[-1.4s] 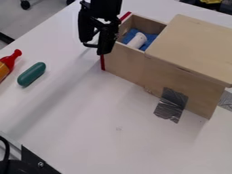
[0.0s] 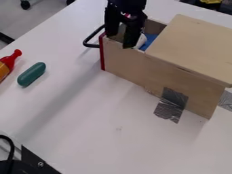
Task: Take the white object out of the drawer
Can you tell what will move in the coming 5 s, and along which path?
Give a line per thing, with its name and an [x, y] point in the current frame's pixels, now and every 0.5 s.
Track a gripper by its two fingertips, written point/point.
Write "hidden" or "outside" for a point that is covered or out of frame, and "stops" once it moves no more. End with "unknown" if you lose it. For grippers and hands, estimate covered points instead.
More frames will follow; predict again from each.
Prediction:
white cylindrical spool: [136, 42] [136, 42] [136, 42] [133, 41] [131, 40] [131, 39] [132, 35] [131, 27] [121, 36] [107, 49] [88, 66]
wooden drawer with red front: [133, 49] [133, 49] [133, 49] [130, 48] stops
black robot gripper: [112, 35]/[129, 46] [113, 34]/[131, 46] [115, 33]/[132, 45] [117, 39]/[134, 49] [118, 42]/[133, 50] [121, 42]/[131, 48] [121, 39]/[133, 45] [120, 30]/[132, 37] [106, 38]/[119, 46] [90, 51]/[103, 60] [72, 70]/[85, 79]

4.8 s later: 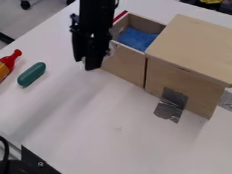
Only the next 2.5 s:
white cylindrical spool: [98, 57] [76, 79] [62, 93] [62, 95] stops
black robot gripper: [81, 60]/[93, 68] [61, 82]/[74, 92] [47, 96]/[61, 105] [47, 96]/[61, 105] [48, 82]/[66, 93] [49, 68]/[71, 82]

